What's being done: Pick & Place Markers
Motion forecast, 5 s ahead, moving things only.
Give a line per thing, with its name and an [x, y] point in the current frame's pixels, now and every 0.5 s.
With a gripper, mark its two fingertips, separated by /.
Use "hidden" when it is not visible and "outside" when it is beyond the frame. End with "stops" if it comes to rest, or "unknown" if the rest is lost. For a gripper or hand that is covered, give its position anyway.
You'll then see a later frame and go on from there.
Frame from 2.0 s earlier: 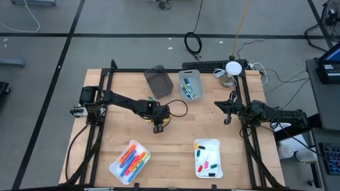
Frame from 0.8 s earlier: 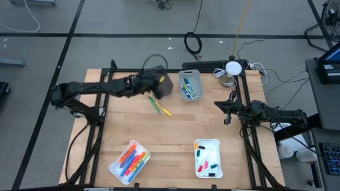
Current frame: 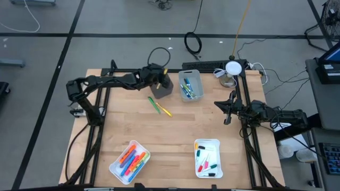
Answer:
yellow marker: [162, 79] [163, 86] stops
robot's left gripper: [163, 73]/[166, 74] [164, 76]/[168, 79] [175, 97]/[176, 102] [172, 110]/[172, 117] [170, 113]/[170, 118] [169, 119]/[169, 122] [169, 106]/[170, 110] [169, 107]/[170, 111] [169, 108]/[169, 112] [165, 112]/[166, 116] [164, 117]/[164, 119]

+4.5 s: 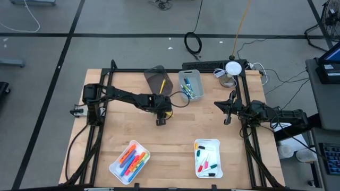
yellow marker: [165, 110] [165, 110] [165, 109] [165, 108] [160, 106] [155, 104] [151, 102] stops
robot's left gripper: [165, 112]/[166, 116] [164, 117]/[164, 119] [166, 119]/[166, 120] [167, 104]/[167, 104] [160, 82]/[160, 82] [145, 94]/[148, 98] [145, 97]/[146, 104] [145, 96]/[145, 103] [145, 100]/[145, 105] [145, 103]/[145, 104] [144, 103]/[144, 104]

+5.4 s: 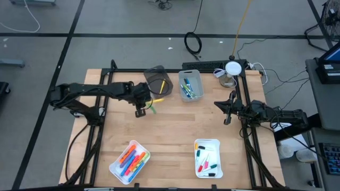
yellow marker: [154, 102] [160, 86] [159, 79] [160, 84] stops
robot's left gripper: [146, 103]/[146, 104] [154, 92]/[154, 93] [154, 82]/[154, 82] [152, 84]/[156, 86] [148, 92]/[150, 97] [156, 103]/[157, 108] [148, 106]/[150, 110] [135, 110]/[138, 115] [139, 100]/[139, 105] [146, 103]/[146, 108] [146, 105]/[146, 110]

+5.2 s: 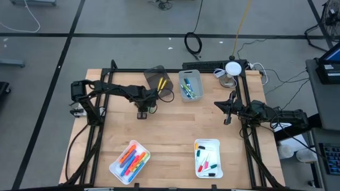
green marker: [146, 106] [142, 110] [154, 95] [158, 80] [157, 80] [156, 87] stops
robot's left gripper: [146, 108]/[145, 111] [146, 110]/[146, 110] [159, 95]/[160, 96] [157, 69]/[157, 69] [159, 74]/[161, 75] [159, 80]/[161, 82] [139, 98]/[140, 102] [133, 104]/[133, 109] stops

